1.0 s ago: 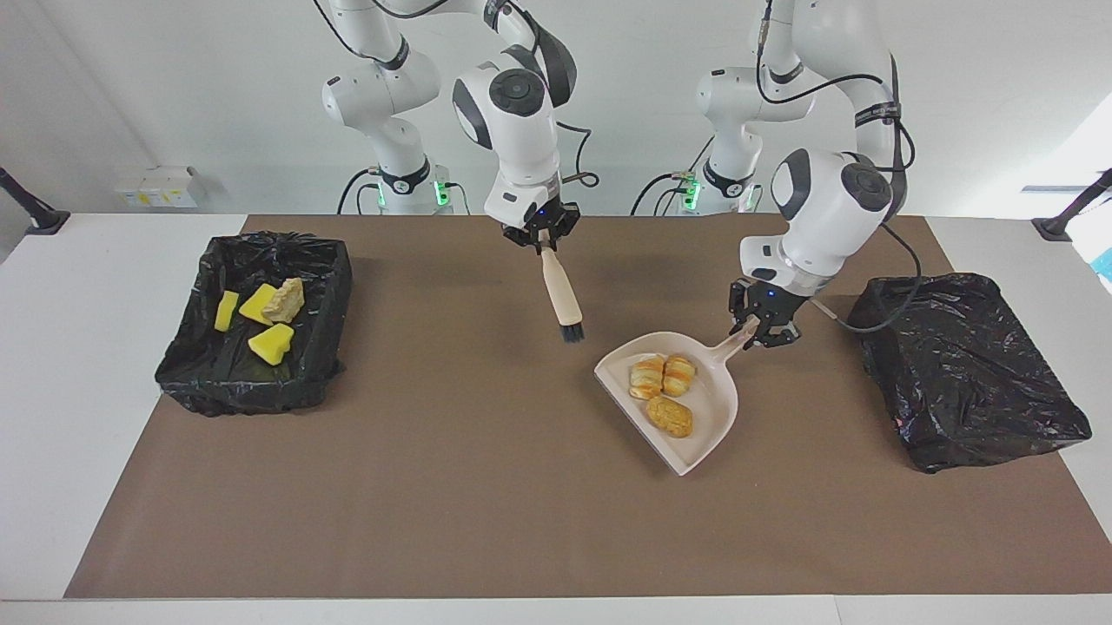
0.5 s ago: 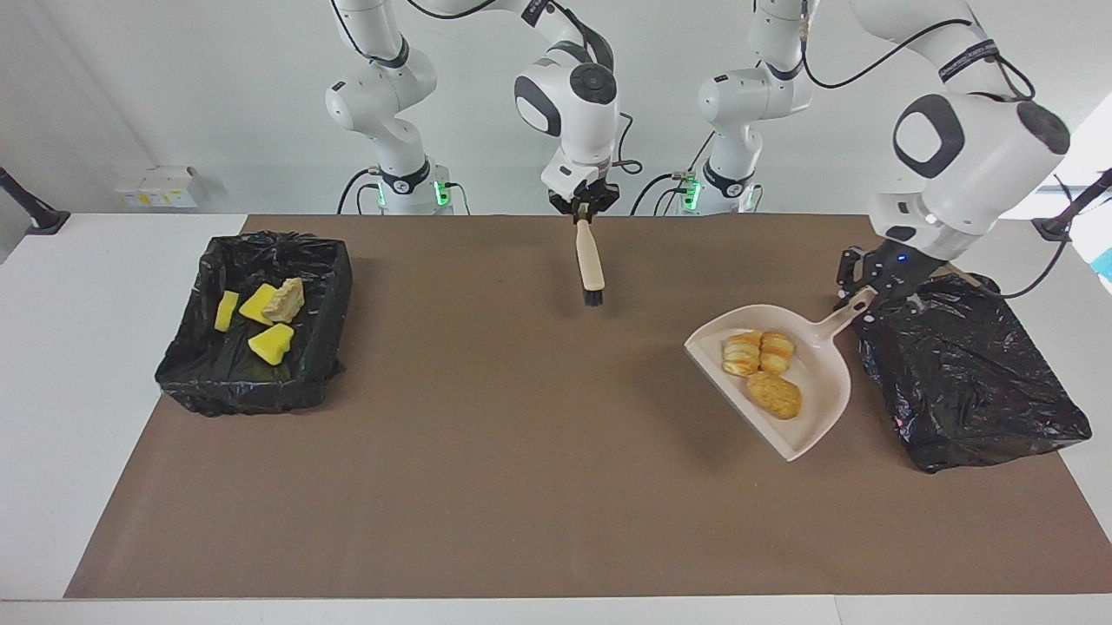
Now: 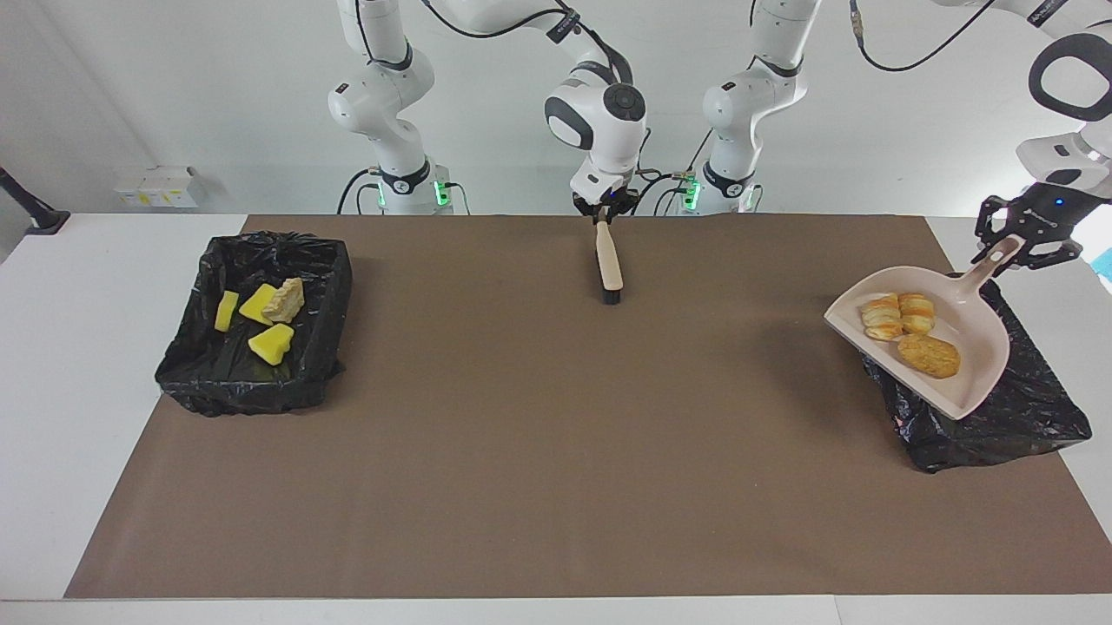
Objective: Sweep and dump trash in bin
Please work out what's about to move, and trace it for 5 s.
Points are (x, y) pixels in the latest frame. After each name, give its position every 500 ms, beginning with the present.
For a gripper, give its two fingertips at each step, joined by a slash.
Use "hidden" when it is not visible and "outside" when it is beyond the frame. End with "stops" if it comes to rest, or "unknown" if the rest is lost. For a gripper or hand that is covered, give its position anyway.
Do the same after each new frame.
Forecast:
pale pink dustpan: (924, 333) (979, 305) (1010, 293) (1014, 295) (1036, 292) (1019, 305) (920, 335) (779, 361) (659, 390) (603, 419) (590, 422)
striped croissant piece: (881, 316) (930, 296) (951, 291) (914, 317) (904, 322) (903, 321) hidden (903, 321) stops
small golden bread roll: (916, 314) (966, 289) (988, 283) (950, 316) (939, 326) (938, 326) hidden (938, 326) stops
oblong golden-brown pastry: (928, 354) (976, 329) (997, 320) (961, 366) (949, 385) (949, 387) hidden (949, 387) stops
robot's left gripper: (981, 261)/(999, 272) (1047, 220)/(1066, 229) (1085, 210)/(1104, 220) (1096, 218)/outside outside outside (988, 234)/(1012, 242) (783, 265)/(803, 268) (659, 297)/(677, 300) (609, 338)/(624, 341) (590, 342)/(606, 344)
robot's right gripper: (596, 222)/(609, 222) (579, 213)/(621, 212) (515, 211)/(563, 205) (405, 239)/(460, 228) (316, 247)/(376, 243) (253, 248)/(313, 250) (234, 215)/(295, 217) (260, 218)/(319, 220) stops

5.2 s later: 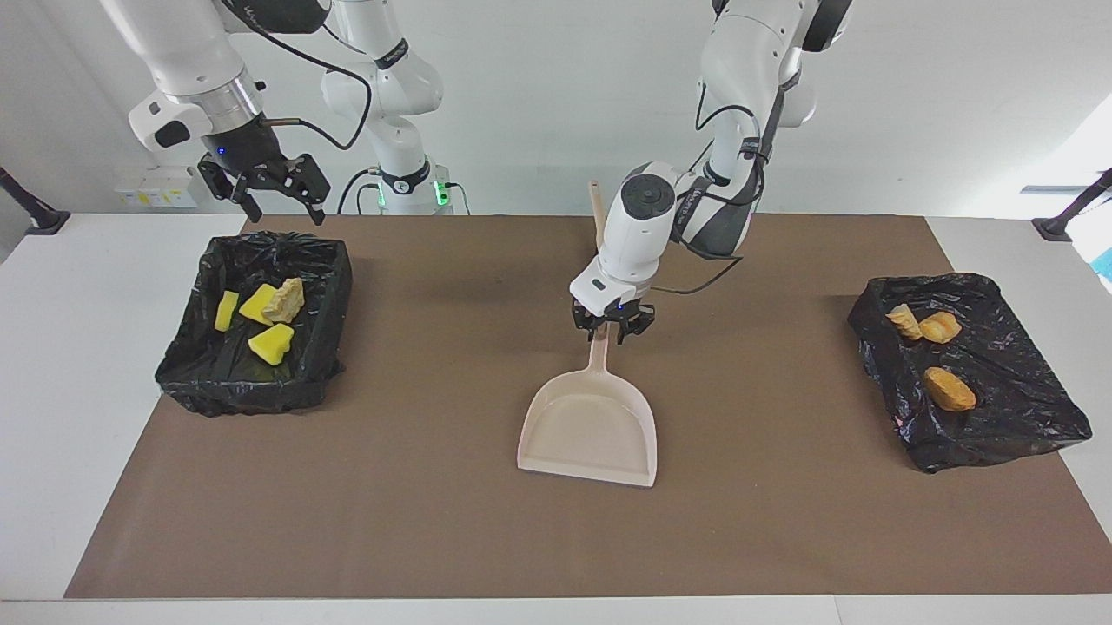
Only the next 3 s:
robot's left gripper: (593, 340)/(618, 342) (669, 320)/(721, 320) (760, 293)/(815, 298) (828, 233)/(891, 237) (858, 181)/(924, 182) (849, 195)/(911, 196) (838, 202)/(897, 202)

